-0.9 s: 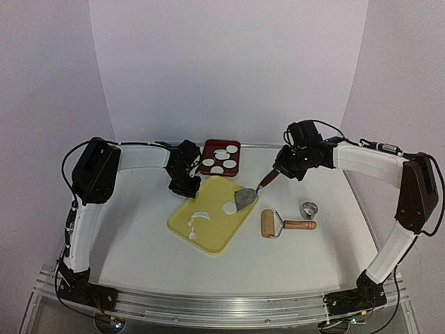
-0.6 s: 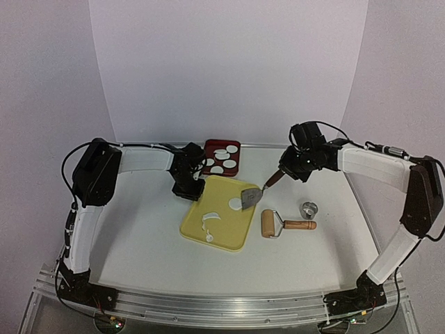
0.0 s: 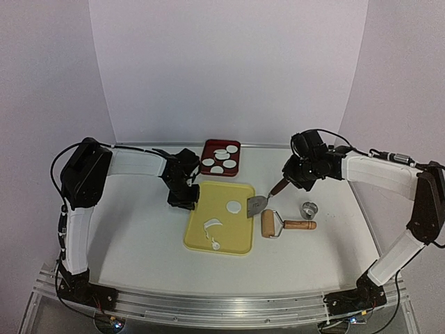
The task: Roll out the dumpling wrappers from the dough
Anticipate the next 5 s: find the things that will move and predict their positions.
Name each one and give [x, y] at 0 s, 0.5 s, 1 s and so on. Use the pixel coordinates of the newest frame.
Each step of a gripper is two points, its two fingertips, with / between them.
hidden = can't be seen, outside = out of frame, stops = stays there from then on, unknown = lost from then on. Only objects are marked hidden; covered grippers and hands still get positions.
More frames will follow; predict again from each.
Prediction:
metal spatula with wooden handle: [267, 198] [262, 200] [245, 196] [231, 194] [221, 194] [225, 197] [249, 175] [246, 148] [234, 143] [232, 145] [257, 141]
round white dumpling wrapper: [234, 207] [230, 206] [216, 202] [206, 200] [203, 200] [209, 203] [232, 181] [232, 156] [229, 154] [221, 167] [220, 168]
left gripper: [191, 209]/[195, 208] [190, 212]/[195, 210] [190, 212]/[194, 211] [190, 212]/[194, 212] [190, 212]/[194, 212] [187, 215]/[197, 213] [166, 198]/[187, 191] [154, 190]/[177, 181] [143, 180]/[166, 170] [143, 181]/[166, 170] [137, 181]/[159, 169]
right gripper: [284, 178]/[288, 183] [281, 182]/[285, 187] [266, 182]/[269, 188] [253, 182]/[256, 188] [244, 182]/[247, 188] [249, 184]/[252, 189] [272, 162]/[275, 169] [264, 133]/[267, 139] [238, 128]/[244, 130] [226, 134]/[232, 135] [258, 126]/[264, 127]

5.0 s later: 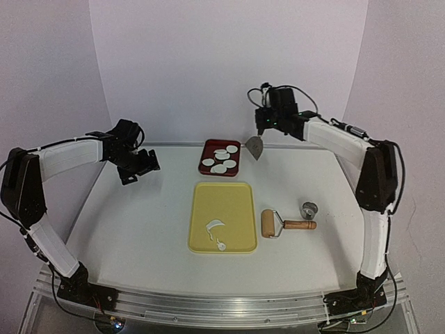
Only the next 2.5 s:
metal spatula with wooden handle: [257, 141] [280, 170] [290, 185] [290, 190] stops
left gripper: [137, 181]/[159, 169] [129, 178]/[152, 167] [126, 176]/[150, 165] [125, 176]/[150, 165] [116, 172]/[144, 162] [105, 142]/[119, 135]
right gripper: [258, 126]/[264, 127] [295, 151]/[299, 156] [310, 165]/[314, 171] [312, 165]/[326, 176] [329, 154]/[348, 162] [349, 167]/[361, 173]

